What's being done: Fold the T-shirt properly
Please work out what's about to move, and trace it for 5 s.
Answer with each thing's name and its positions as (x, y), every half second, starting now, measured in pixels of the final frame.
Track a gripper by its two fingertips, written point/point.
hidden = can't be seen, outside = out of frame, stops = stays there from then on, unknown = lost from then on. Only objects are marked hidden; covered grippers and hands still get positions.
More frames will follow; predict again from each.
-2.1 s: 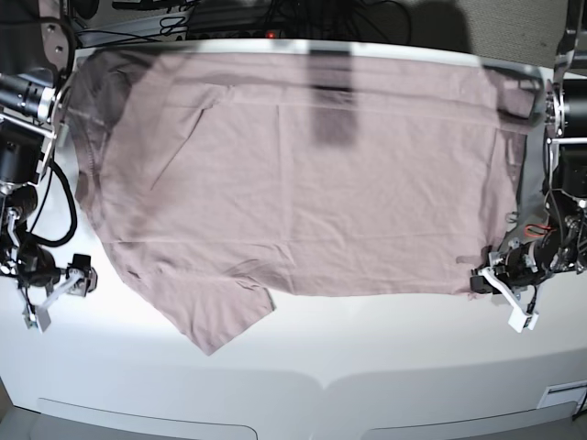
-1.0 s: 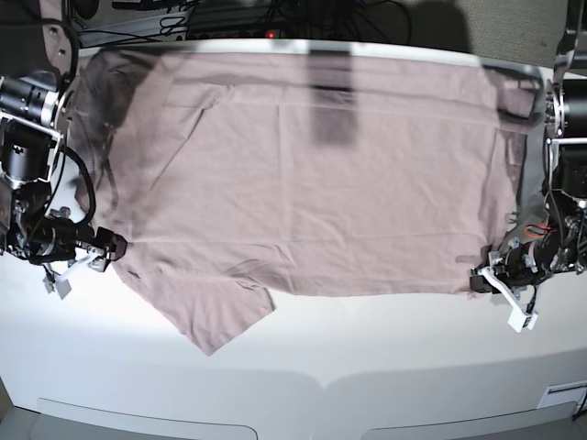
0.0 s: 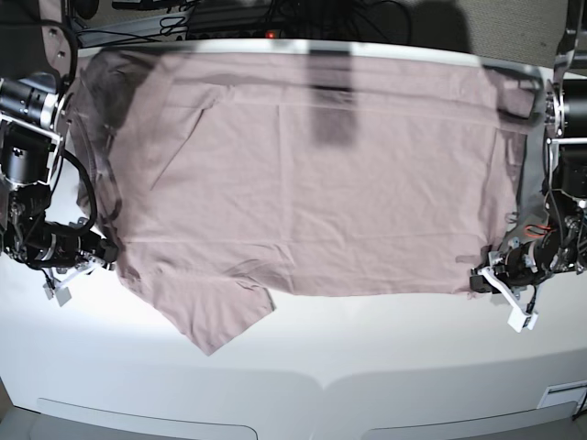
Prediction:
pink T-shirt: (295, 179) (297, 189) (296, 191) (297, 187) (300, 180) (301, 168) (302, 157) (299, 150) (297, 146) stops
robot's left gripper: (472, 284)/(470, 284) (473, 292)/(472, 292) (469, 289)/(467, 289) (469, 287)/(468, 286) (501, 283)/(499, 283) (498, 286)/(496, 286) (504, 259)/(502, 258) (516, 254)/(514, 253) (512, 224)/(510, 222) (506, 223)/(505, 222) (505, 213)/(503, 212)
robot's right gripper: (121, 266)/(121, 266) (115, 300)/(114, 300) (116, 286)/(115, 286) (115, 254)/(115, 254) (116, 258)/(116, 259) (82, 239)/(81, 239) (62, 220)/(62, 220) (56, 196)/(56, 196) (57, 190)/(57, 190) (70, 169)/(70, 169) (85, 177)/(65, 184)

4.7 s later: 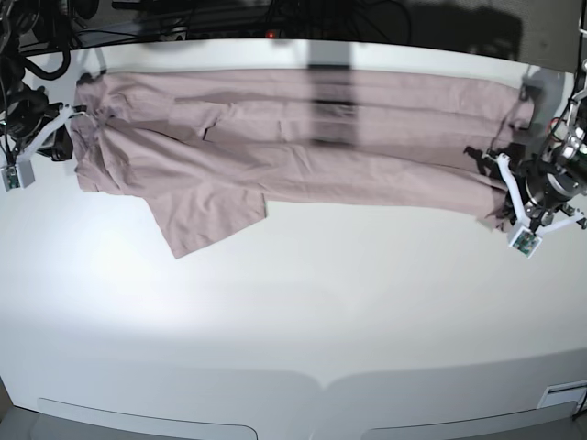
pink T-shirt: (297, 145) (297, 145) (297, 145) (298, 143) (299, 141) (300, 133) (301, 126) (301, 124) (301, 121) stops
robot's left gripper: (505, 213)/(504, 212) (504, 213)/(502, 212) (504, 213)/(502, 211) (504, 212)/(503, 211) (507, 208)/(506, 207) (510, 200)/(509, 198) (524, 190)/(522, 189) (522, 167)/(520, 166) (521, 150)/(519, 149) (520, 139)/(518, 137) (521, 137)/(520, 135)
robot's right gripper: (73, 164)/(72, 164) (110, 184)/(89, 193) (137, 175)/(124, 182) (138, 187)/(136, 188) (143, 157)/(141, 159) (107, 126)/(105, 127) (89, 132)/(87, 133) (93, 128)/(91, 129) (94, 104)/(92, 106) (94, 100)/(92, 101) (97, 95)/(86, 100)

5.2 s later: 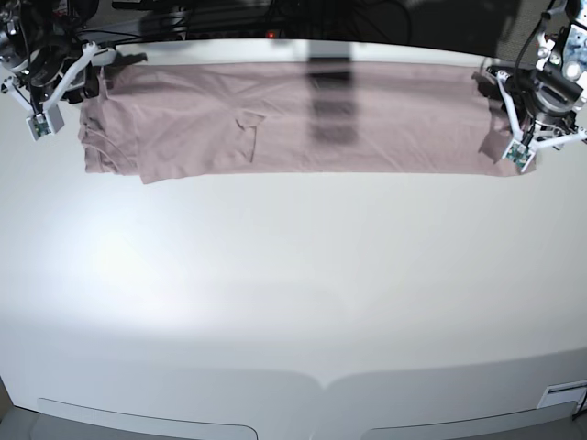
pink T-shirt: (305, 119) (305, 119) (306, 119) (306, 119) (309, 150) (309, 170) stops
robot's left gripper: (531, 137)/(516, 126) (557, 151)/(539, 139) (532, 161)/(512, 152) (484, 140)/(464, 134) (473, 163)/(453, 159) (472, 184)/(452, 180) (472, 197)/(452, 193) (489, 206)/(469, 202) (514, 237)/(487, 230) (535, 240)/(498, 230) (553, 240)/(521, 227)
robot's right gripper: (97, 94)/(85, 100) (97, 96)/(85, 103) (109, 129)/(97, 135) (146, 128)/(134, 132) (150, 159)/(139, 161) (136, 201)/(126, 203) (133, 201)/(122, 203) (124, 229)/(113, 231) (118, 250)/(107, 252) (118, 245)/(107, 247) (119, 242)/(107, 245)

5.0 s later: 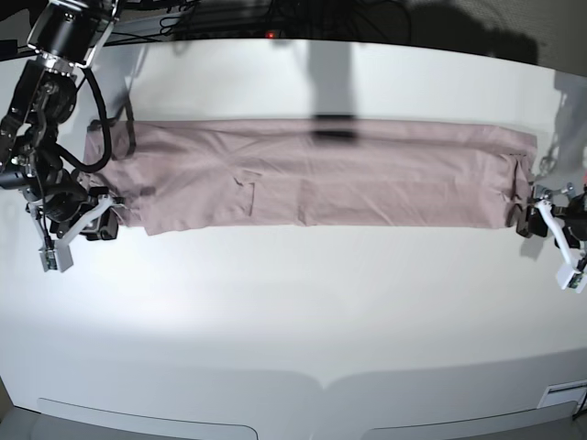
pink T-shirt: (308, 174) (308, 174) (305, 174) (306, 174) (306, 175) (295, 177) (277, 178) (262, 178) (250, 179) (244, 179) (242, 179)
robot's left gripper: (553, 240)/(521, 227) (539, 178)/(517, 176) (491, 177)/(474, 178) (513, 178)/(496, 179) (504, 177)/(503, 177) (478, 191)/(476, 191) (440, 206)/(439, 207) (386, 223)/(385, 223) (334, 197)/(333, 196) (294, 205)/(292, 204) (294, 203)/(285, 200)

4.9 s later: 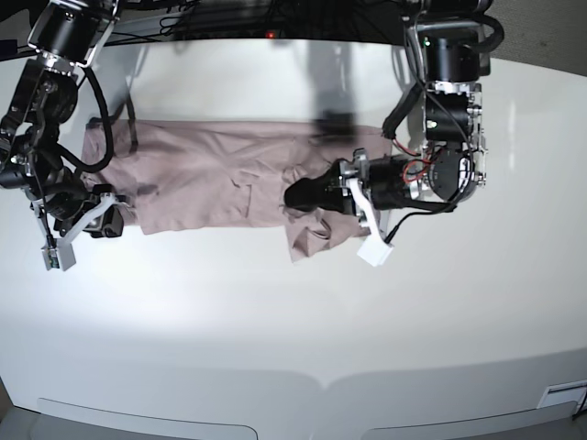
robot's left gripper: (294, 200)/(292, 199) (285, 210)/(276, 207) (309, 229)/(294, 226) (238, 214)/(223, 204) (240, 255)/(225, 242) (306, 264)/(291, 249) (293, 244)/(279, 231) (283, 240)/(269, 227) (268, 213)/(254, 200) (254, 240)/(240, 229) (247, 257)/(232, 244)
robot's right gripper: (123, 239)/(112, 241) (123, 239)/(112, 241) (123, 241)/(112, 243) (125, 243)/(113, 245) (125, 243)/(113, 245) (124, 243)/(113, 245) (124, 242)/(113, 245) (125, 241)/(114, 243) (125, 241)/(114, 244) (117, 247)/(106, 250) (64, 205)/(32, 206)

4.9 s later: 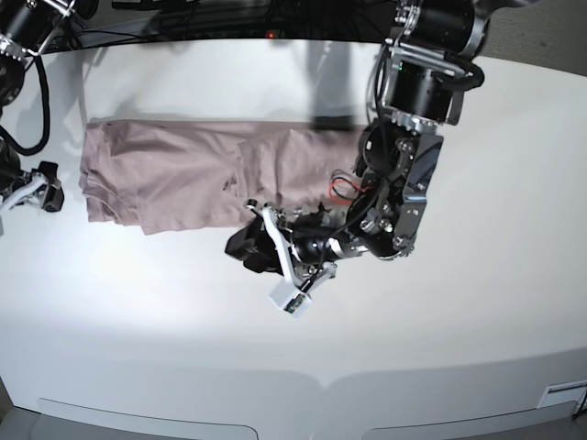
pink T-shirt: (238, 177) (238, 177) (238, 177) (238, 177) (238, 177) (238, 177) (238, 178) (240, 184) (249, 195) (266, 202) (286, 214)
robot's left gripper: (246, 257)/(232, 245) (248, 248)/(233, 236) (252, 218)/(238, 206) (274, 209)/(260, 196) (294, 196)/(281, 184) (294, 191)/(281, 179) (294, 191)/(281, 179) (313, 200)/(299, 187) (277, 184)/(269, 172) (290, 213)/(282, 201) (296, 216)/(288, 204)
robot's right gripper: (62, 215)/(34, 216) (79, 178)/(52, 173) (99, 176)/(77, 169) (113, 181)/(93, 176) (81, 198)/(61, 193) (111, 189)/(92, 182) (119, 184)/(104, 178) (107, 207)/(106, 207) (137, 249)/(136, 249) (206, 243)/(205, 244) (292, 285)/(291, 285)

